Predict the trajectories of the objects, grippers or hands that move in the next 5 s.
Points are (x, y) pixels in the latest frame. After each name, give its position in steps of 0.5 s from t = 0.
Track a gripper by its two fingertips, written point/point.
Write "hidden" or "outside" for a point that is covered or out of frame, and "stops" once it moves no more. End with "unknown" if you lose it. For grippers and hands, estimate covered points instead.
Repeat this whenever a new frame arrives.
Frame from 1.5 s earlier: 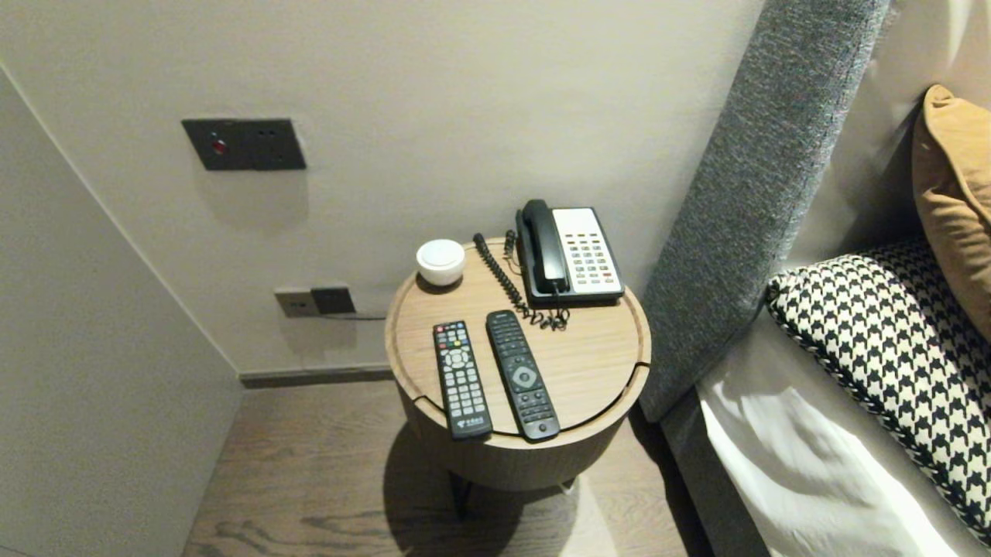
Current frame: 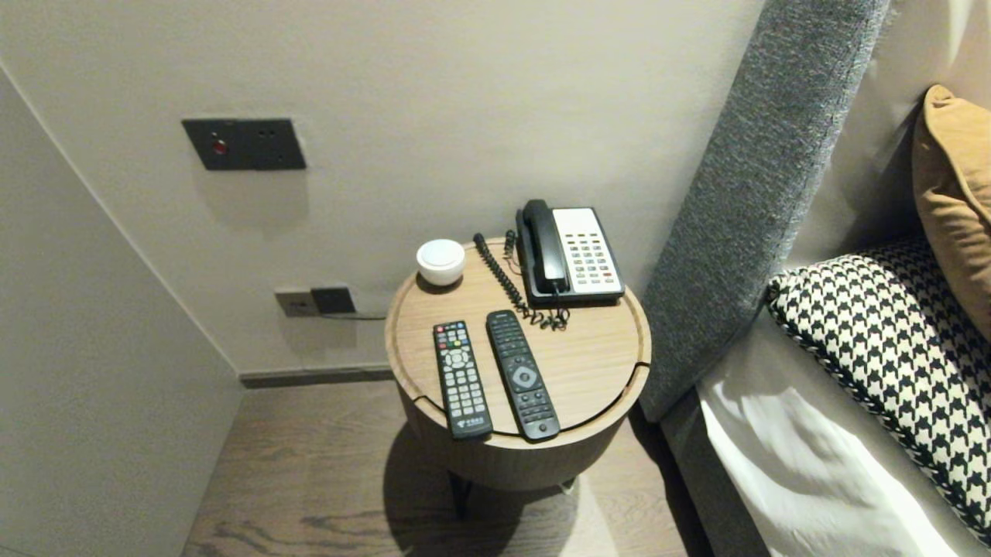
robot's right gripper: outside outside (922, 348)/(926, 348) (799, 349)/(803, 350) (711, 360)/(714, 360) (656, 374)/(659, 374) (624, 388)/(627, 388) (618, 404)/(620, 404) (606, 405)/(609, 405) (609, 415)/(611, 414) (609, 430)/(612, 430)

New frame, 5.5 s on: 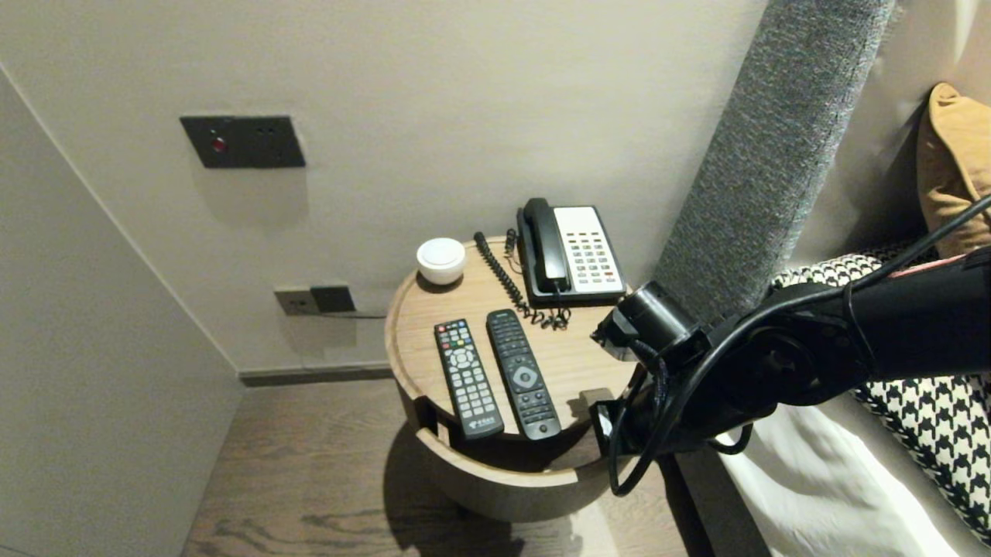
round wooden nightstand drawer: (531, 422) (537, 445) (543, 468) (549, 492) (556, 512) stops
robot's right gripper: (607, 446)/(610, 446) (614, 472)/(617, 472) (620, 511)/(623, 510) (635, 552)/(638, 552) outside outside outside/(628, 555) (590, 422)/(593, 421) (552, 338)/(555, 338) (537, 336)/(564, 334) (510, 344)/(566, 338)

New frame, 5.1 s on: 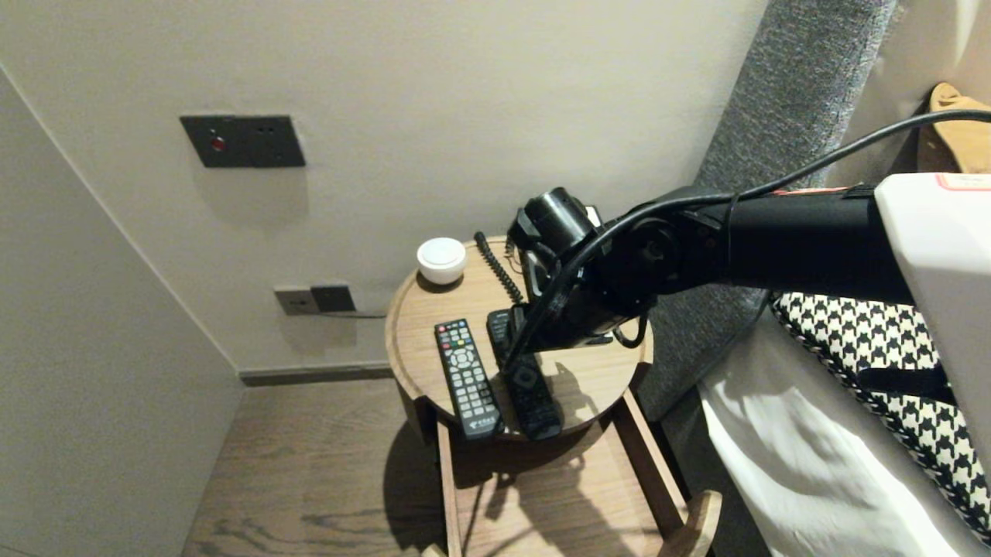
black remote with round pad: (522, 374) (522, 374) (522, 374) (522, 374) (522, 374) (522, 374) (525, 373) (536, 372) (541, 374) (547, 358) (591, 395)
robot's right gripper: (508, 344)/(566, 337) (490, 355)/(557, 344) (491, 360)/(560, 348) (488, 367)/(557, 354) (490, 367)/(560, 354) (496, 367)/(565, 352) (501, 368)/(570, 351) (515, 367)/(555, 357) (522, 370)/(555, 361) (523, 349)/(559, 341) (553, 374)/(595, 364)

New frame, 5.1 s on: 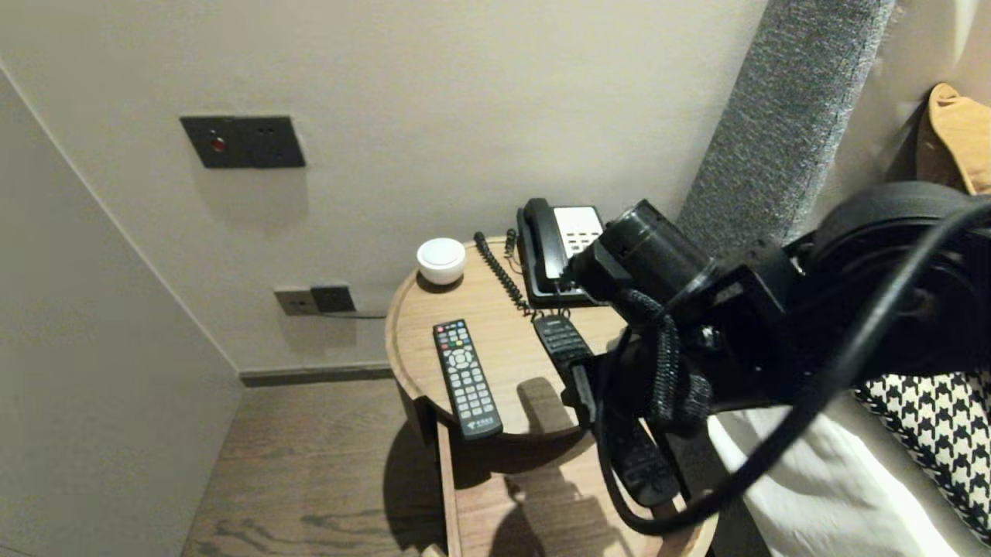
black remote with round pad: (605, 408) (659, 511) (674, 549) (660, 552) (641, 546) (627, 537) (618, 526) (615, 516) (613, 506) stops
robot's right gripper: (571, 396)/(614, 384) (649, 523)/(694, 502) outside outside outside/(678, 549) (616, 549)/(656, 533) (606, 532)/(645, 519) (590, 510)/(628, 500) (585, 497)/(621, 488) (579, 493)/(614, 484) (575, 492)/(610, 484)

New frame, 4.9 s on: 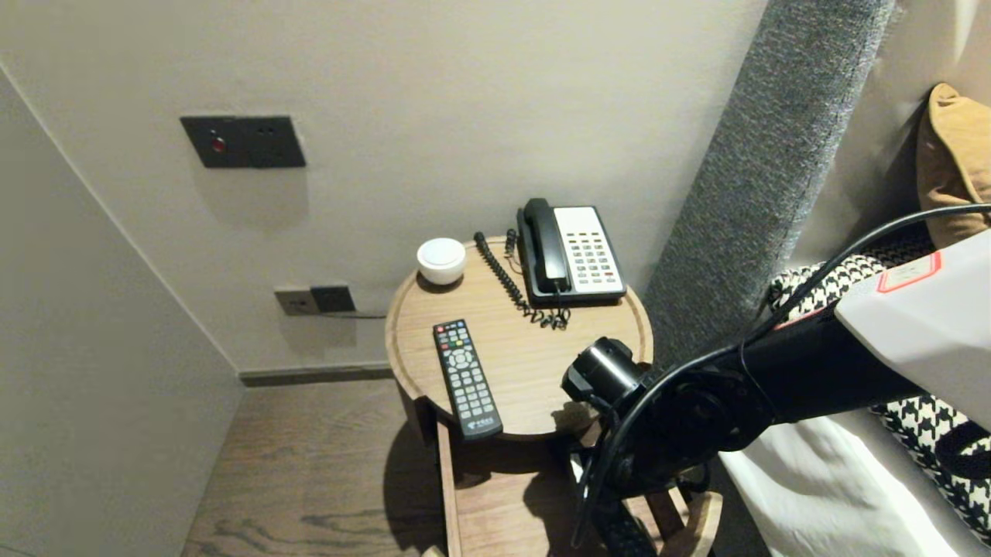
black remote with round pad: (607, 503) (603, 503) (595, 504) (590, 506) (587, 508) (585, 509) (584, 509) stops
robot's right gripper: (575, 493)/(610, 485) (574, 486)/(608, 478) (563, 478)/(597, 471) (558, 479)/(593, 472) (561, 488)/(596, 481) (563, 490)/(598, 483) (562, 492)/(597, 485) (561, 494)/(595, 486) stops

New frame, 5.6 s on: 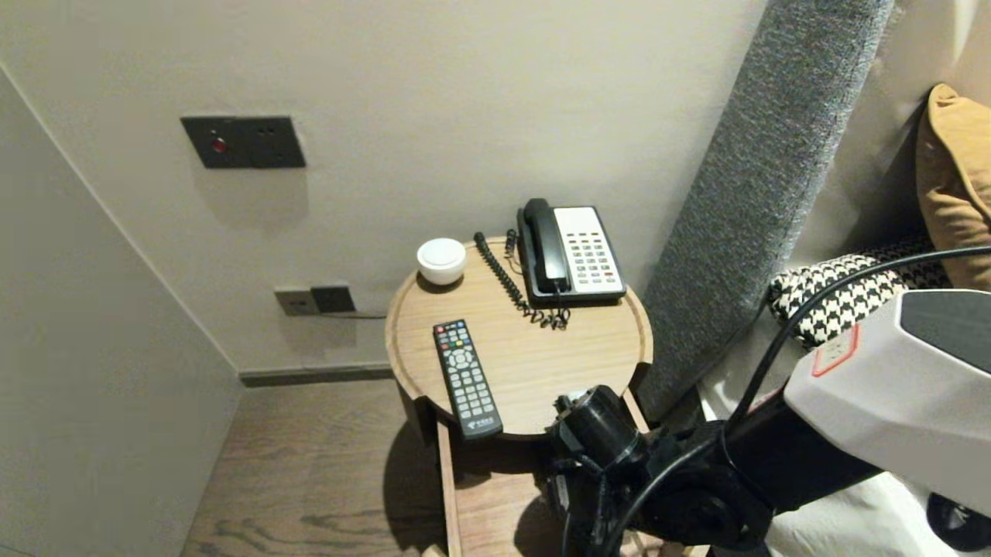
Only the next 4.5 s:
robot's right gripper: (550, 489)/(610, 476) (567, 481)/(640, 465) (629, 456)/(669, 449) (656, 381)/(659, 381) (579, 326)/(582, 326) (501, 359)/(541, 345) (461, 360)/(523, 337) (439, 352)/(507, 328) (430, 366)/(497, 339) (431, 373)/(497, 344)

